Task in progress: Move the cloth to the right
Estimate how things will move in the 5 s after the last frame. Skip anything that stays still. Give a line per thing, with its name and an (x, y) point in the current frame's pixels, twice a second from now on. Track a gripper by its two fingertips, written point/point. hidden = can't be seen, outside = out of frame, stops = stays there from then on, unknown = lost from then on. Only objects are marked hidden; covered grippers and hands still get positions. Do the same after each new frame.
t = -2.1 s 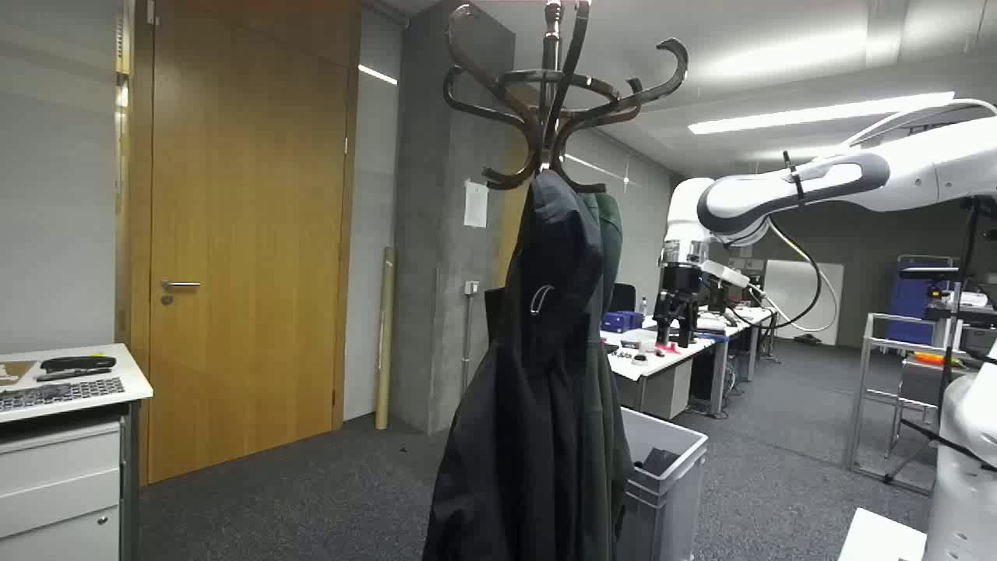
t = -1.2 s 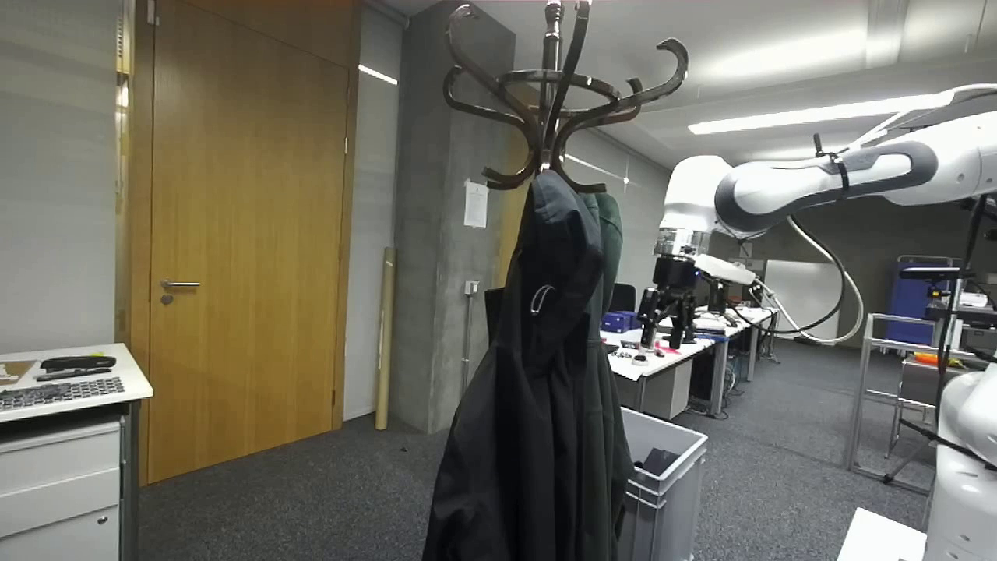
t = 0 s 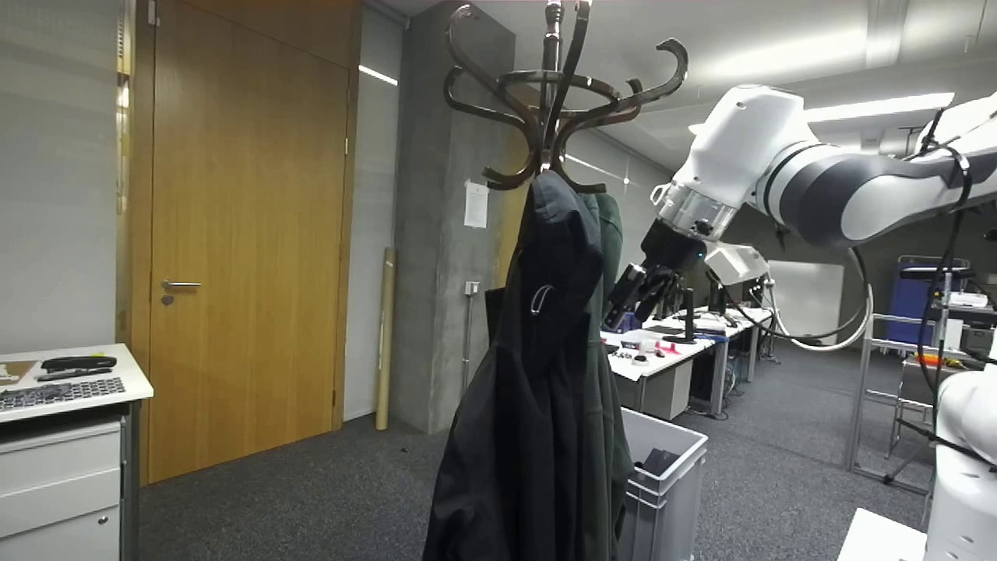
gripper: (636, 317)/(608, 325) (596, 296)/(567, 305) (576, 274)/(543, 281) (592, 253)/(552, 256) (624, 216)/(578, 209) (615, 194)/(571, 183) (595, 197)/(552, 184) (574, 194)/(534, 180) (566, 189)/(538, 179) (552, 185)/(550, 184) (559, 173)/(559, 172)

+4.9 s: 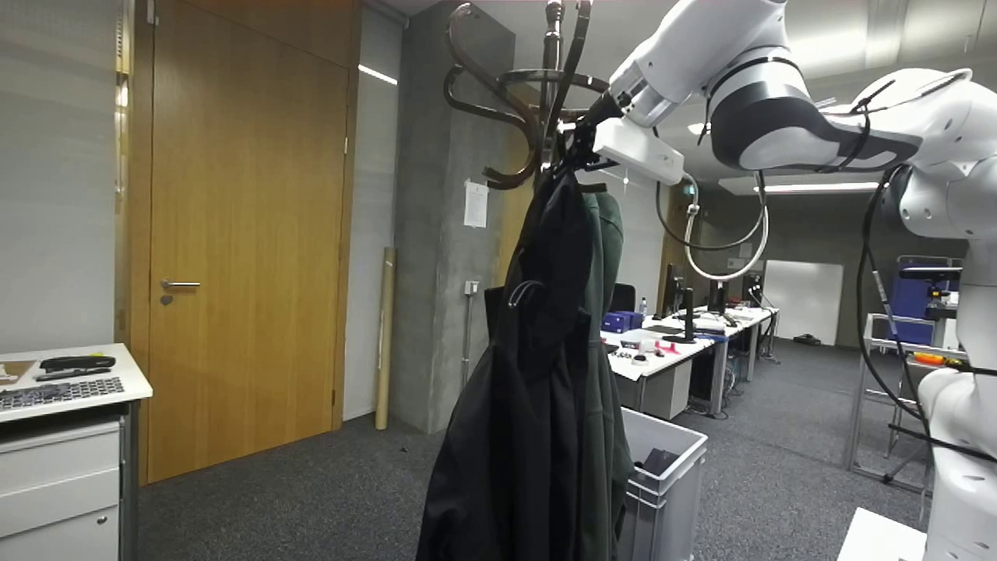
black jacket: (513, 397) (554, 405) (612, 416) (674, 415) (669, 416) (659, 415) (660, 414) (663, 413) (652, 410) (637, 398) (627, 385)
gripper: (557, 173)/(556, 173) (580, 178)/(579, 178) (617, 208)/(617, 207) (669, 218)/(669, 218) (673, 218)/(673, 218) (670, 221)/(670, 222) (670, 222)/(670, 222) (669, 225)/(669, 225) (656, 219)/(655, 219) (644, 194)/(644, 194) (641, 180)/(641, 180)

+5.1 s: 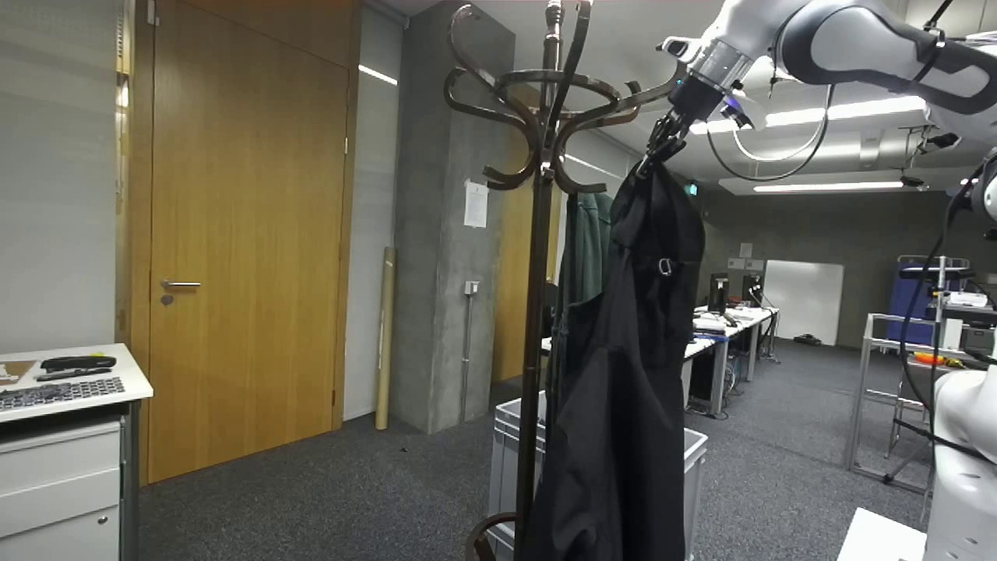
black jacket: (625, 382) (618, 367) (614, 358) (608, 361) (603, 364) (606, 367) (605, 370) stops
gripper: (639, 174)/(639, 175) (627, 159)/(628, 159) (618, 146)/(618, 146) (618, 148)/(618, 148) (617, 158)/(617, 158) (609, 164)/(610, 164) (605, 166)/(605, 166) (601, 160)/(610, 167) (602, 153)/(620, 166) (633, 152)/(646, 162) (693, 155)/(695, 162)

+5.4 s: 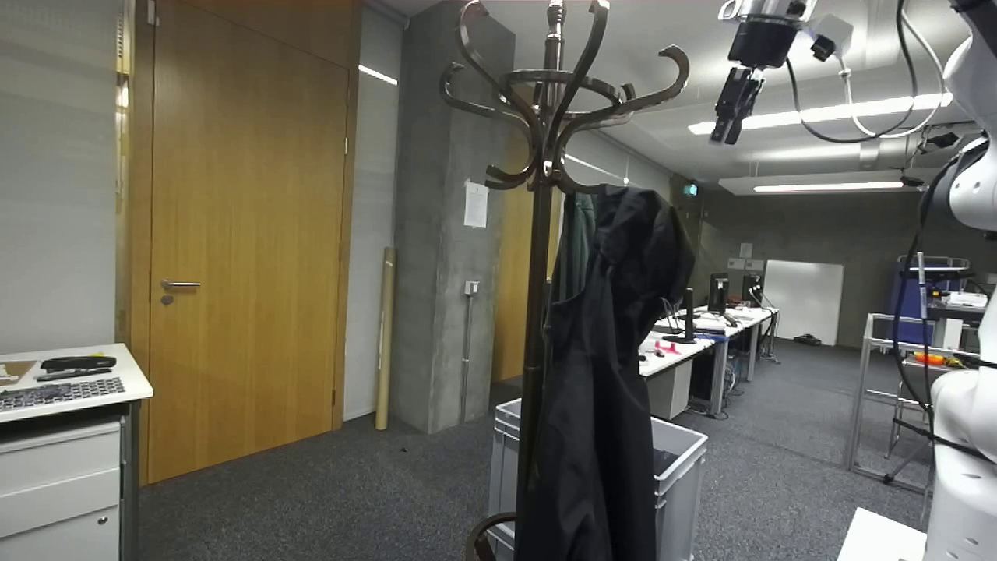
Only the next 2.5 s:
gripper: (725, 144)/(713, 145) (771, 131)/(745, 120) (801, 123)/(776, 109) (805, 152)/(793, 149) (769, 168)/(767, 166) (752, 171)/(746, 167)

